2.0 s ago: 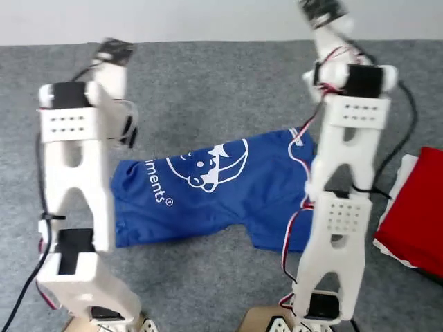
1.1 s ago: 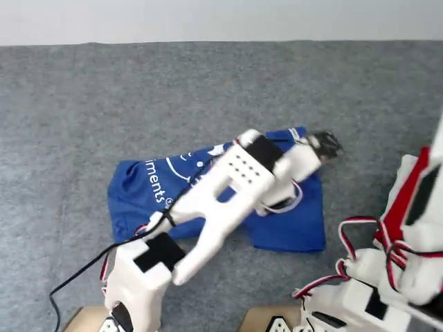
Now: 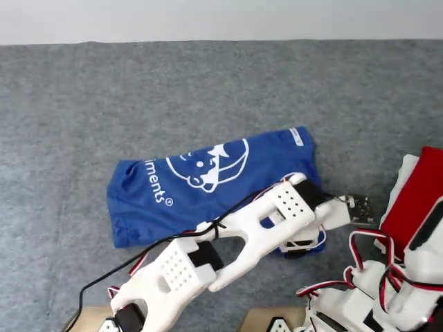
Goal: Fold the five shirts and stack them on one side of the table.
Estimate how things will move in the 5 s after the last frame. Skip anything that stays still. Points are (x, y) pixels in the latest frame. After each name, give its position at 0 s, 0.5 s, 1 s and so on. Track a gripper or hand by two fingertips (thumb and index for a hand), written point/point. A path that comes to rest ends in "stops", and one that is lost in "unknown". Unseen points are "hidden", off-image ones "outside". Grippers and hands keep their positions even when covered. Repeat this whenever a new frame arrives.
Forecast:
blue shirt with white print: (218, 192) (218, 191) (215, 188) (210, 187) stops
left gripper: (282, 234)/(290, 250) (287, 230)/(289, 234) (280, 199)/(283, 203) (257, 167)/(260, 171) (242, 154)/(246, 157) (241, 160)/(251, 169) (235, 178)/(244, 185) (238, 179)/(249, 186) (191, 150)/(204, 154) (68, 156)/(82, 154) outside
right gripper: outside outside outside outside outside outside outside outside outside (344, 141)/(356, 124) (250, 166)/(264, 153)

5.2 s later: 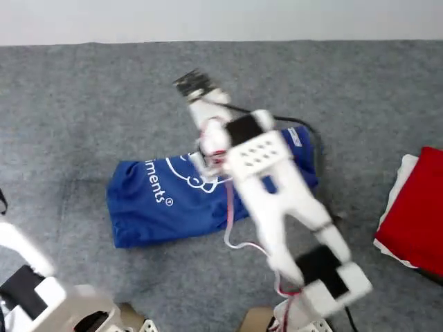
blue shirt with white print: (209, 187) (209, 187) (209, 187) (209, 187) (209, 189) (210, 188) (227, 182) (245, 177) (256, 173) stops
right gripper: (210, 176)/(221, 163) (147, 192)/(159, 176) (121, 211)/(131, 192) (121, 217)/(127, 206) (128, 216)/(131, 210) (136, 204)/(139, 199) (178, 185)/(181, 180) (229, 166)/(233, 162) (267, 153)/(271, 150) (276, 147)/(281, 145) (280, 146)/(292, 141)

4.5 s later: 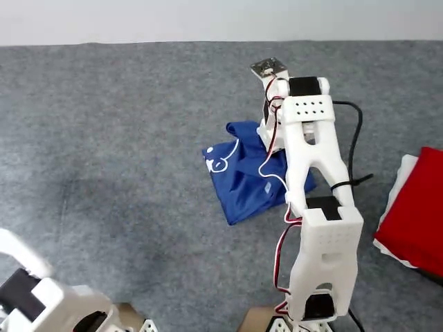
blue shirt with white print: (259, 172) (259, 172) (259, 172) (259, 172) (260, 171) (261, 171) (263, 171) (265, 171) (269, 170) stops
right gripper: (276, 147)/(281, 145) (280, 146)/(292, 141) (284, 143)/(300, 138) (261, 168)/(274, 161) (255, 178)/(266, 172) (272, 168)/(281, 163) (283, 161)/(291, 157) (290, 160)/(298, 156) (309, 155)/(316, 152) (309, 151)/(315, 147) (309, 149)/(316, 146)

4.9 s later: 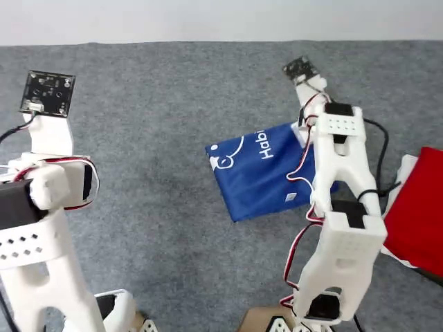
stack of folded shirts with red top: (431, 213) (431, 213) (431, 213) (431, 213) (431, 213) (431, 213) (426, 210) (417, 204) (409, 199) (406, 197) (405, 197)
left gripper: (66, 181)/(78, 181) (67, 182)/(78, 182) (68, 183)/(79, 183) (69, 184)/(80, 184) (70, 192)/(81, 192) (70, 200)/(81, 200) (71, 205)/(82, 205) (72, 208)/(83, 208) (73, 211)/(84, 211) stops
right gripper: (308, 147)/(315, 143) (314, 159)/(320, 157) (319, 172)/(326, 171) (325, 184)/(331, 185) (325, 176)/(331, 178) (325, 167)/(332, 171) (321, 165)/(329, 169) (315, 167)/(322, 171) (309, 168)/(316, 173) (303, 172)/(311, 177) (298, 176)/(306, 182)
human hand: outside outside outside outside outside (441, 14)/(429, 76) (428, 40)/(416, 91) (406, 83)/(394, 116) (384, 126)/(371, 140) (381, 128)/(369, 141) (383, 119)/(371, 136)

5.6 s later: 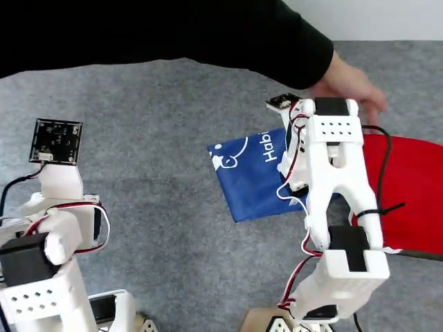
human hand: (385, 108)/(374, 130) (395, 103)/(382, 130) (404, 98)/(389, 130) (352, 78)/(342, 112) (257, 47)/(258, 82) (148, 47)/(154, 81) (68, 87)/(72, 110) (66, 102)/(70, 116) (66, 102)/(70, 116) outside outside

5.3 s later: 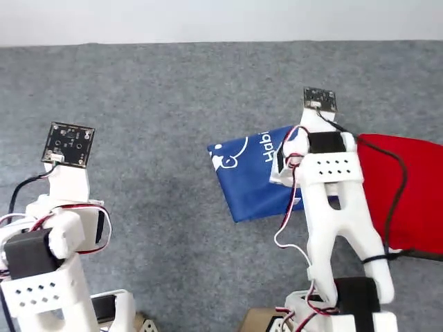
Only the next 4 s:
blue shirt with white print: (273, 171) (273, 171) (273, 171) (274, 170) (278, 169) (282, 167) (281, 159) (287, 149) (291, 151)
right gripper: (285, 185)/(307, 188) (276, 183)/(303, 193) (266, 180)/(298, 198) (261, 179)/(295, 200) (271, 180)/(293, 194) (282, 181)/(292, 187) (286, 170)/(293, 175) (291, 155)/(298, 159) (290, 161)/(297, 164)

